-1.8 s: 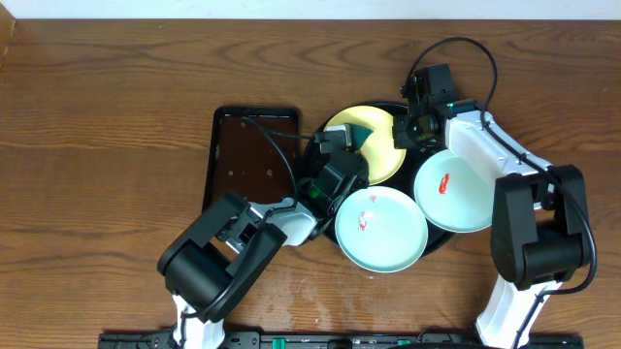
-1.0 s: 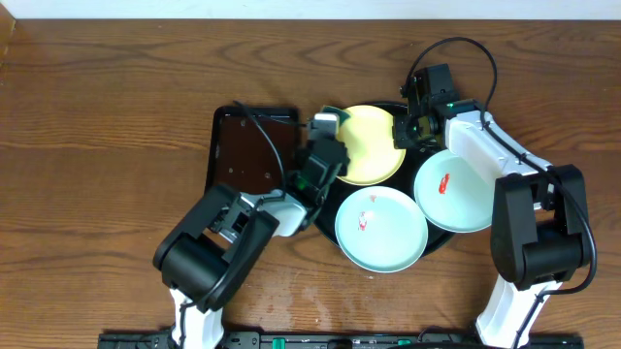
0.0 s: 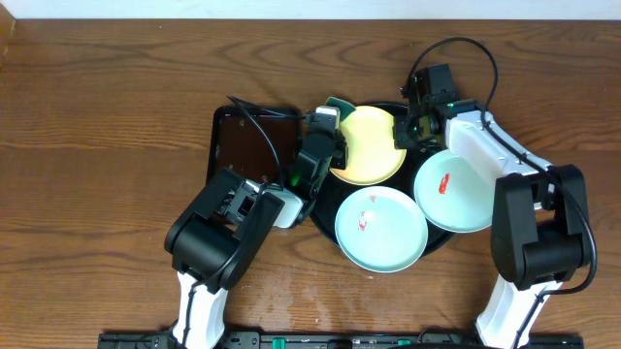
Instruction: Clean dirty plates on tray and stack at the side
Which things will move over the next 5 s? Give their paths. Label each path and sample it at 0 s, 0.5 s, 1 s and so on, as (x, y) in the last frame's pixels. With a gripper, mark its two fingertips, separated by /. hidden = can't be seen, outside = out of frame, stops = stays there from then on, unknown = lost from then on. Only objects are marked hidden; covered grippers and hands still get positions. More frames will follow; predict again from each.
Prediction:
yellow plate: (364, 145) (364, 145) (364, 145) (364, 145) (364, 145) (364, 144) (385, 122) (382, 127) (379, 124) (379, 124) (381, 129)
green and yellow sponge: (338, 120) (362, 133) (345, 124) hidden hidden hidden (246, 166) hidden hidden hidden hidden
robot's left gripper: (335, 126)/(338, 127) (360, 142)/(362, 142) (356, 134)/(359, 135) (264, 146)/(267, 146) (253, 160)/(257, 160) (238, 162)/(269, 161) (223, 142)/(259, 140) (215, 153)/(257, 153) (216, 158)/(258, 158) stops
robot's right gripper: (403, 135)/(403, 135) (404, 136)/(404, 136) (404, 136)/(404, 136) (404, 136)/(404, 136) (404, 136)/(404, 136) (404, 134)/(404, 134) (424, 103)/(424, 103) (423, 102)/(423, 102) (397, 105)/(397, 105) (392, 108)/(392, 108) (411, 106)/(411, 106)

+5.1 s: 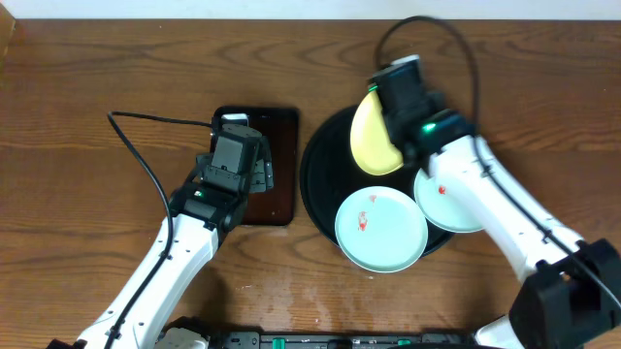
yellow plate: (381, 130) (461, 109) (557, 125) (551, 142) (544, 160) stops
robot's left gripper: (216, 160)/(258, 158) (224, 164)/(264, 163) (229, 161)/(268, 160) (231, 159)/(270, 158) (228, 163)/(267, 161) (215, 164)/(250, 155) (218, 165)/(252, 156) stops
robot's right gripper: (419, 106)/(419, 106) (516, 104)/(516, 104) (610, 136)/(610, 136) (597, 166)/(598, 166) (571, 158)/(589, 175) (480, 151)/(504, 165) (394, 190)/(437, 194) (401, 220)/(410, 221) (404, 235)/(418, 237) (421, 245)/(433, 248) (410, 254)/(422, 257)

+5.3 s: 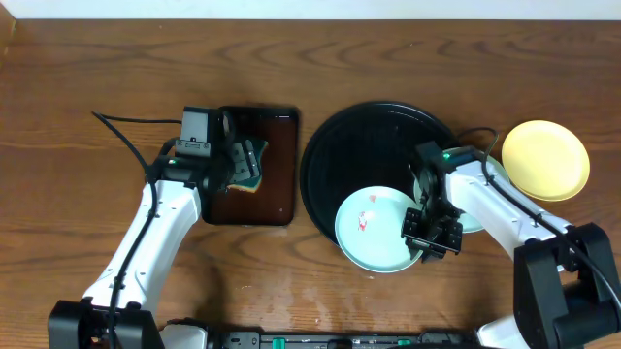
mint plate with red smears: (381, 229) (371, 242) (373, 185) (375, 154) stops
robot's left gripper: (217, 169)/(252, 160) (217, 169)/(252, 160) (217, 169)/(252, 160) (217, 169)/(252, 160) (220, 166)/(251, 158) (226, 151)/(257, 143) (226, 160)/(257, 153) (226, 161)/(257, 153) (229, 163)/(255, 157) (229, 167)/(262, 161) (232, 167)/(265, 162)
robot's right gripper: (413, 259)/(421, 261) (414, 257)/(414, 257) (408, 184)/(408, 184) (420, 152)/(420, 152) (419, 157)/(419, 157) (419, 159)/(419, 159) (410, 157)/(428, 160) (419, 149)/(427, 149) (414, 157)/(424, 157) (412, 151)/(424, 151) (417, 151)/(420, 151)

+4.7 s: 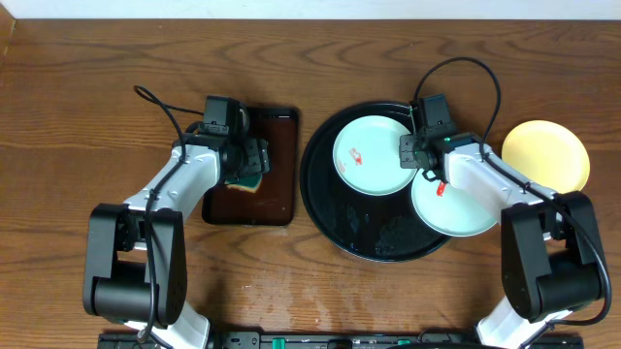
green and yellow sponge: (246, 165) (246, 165) (248, 165) (250, 164) (253, 163) (252, 163) (247, 149) (244, 140) (246, 145) (242, 155) (233, 142)
robot's left gripper: (232, 167)/(265, 161) (232, 167)/(265, 162) (234, 168)/(263, 164) (234, 170)/(263, 166) (248, 166)/(255, 164) (251, 167)/(254, 167) (238, 148)/(241, 147) (238, 143)/(241, 142) (238, 146)/(241, 146) (234, 159)/(237, 158) (227, 144)/(230, 143)

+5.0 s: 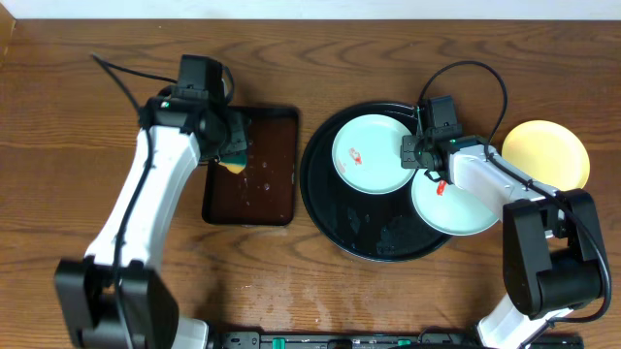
green and yellow sponge: (233, 142) (240, 149) (252, 140) (252, 138) (253, 139) (256, 140) (312, 130) (359, 130) (361, 138) (362, 146) (373, 157)
robot's left gripper: (227, 144)/(230, 143) (237, 153)/(240, 152) (246, 142)/(249, 141) (246, 138)/(249, 137) (245, 140)/(248, 140) (252, 140)/(255, 140) (316, 125)/(318, 125) (353, 131)/(356, 131) (347, 139)/(349, 140) (350, 143)/(352, 144) (375, 164)/(378, 165)

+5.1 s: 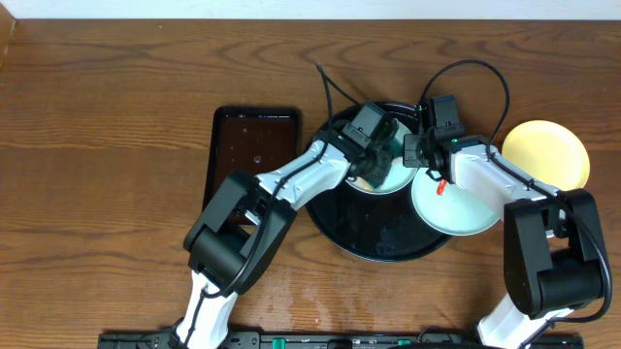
green and yellow sponge: (378, 161) (370, 127) (367, 128) (384, 142) (391, 154) (385, 159) hidden hidden (289, 142) (267, 143) (249, 144)
robot's left gripper: (379, 168)/(382, 169) (369, 132)/(371, 133) (364, 130)/(367, 129) (383, 145)/(385, 145) (387, 159)/(389, 159) (375, 161)/(377, 161) (349, 141)/(351, 142) (340, 113)/(343, 113) (271, 139)/(274, 139) (236, 139)/(239, 139) (236, 141)/(239, 141)

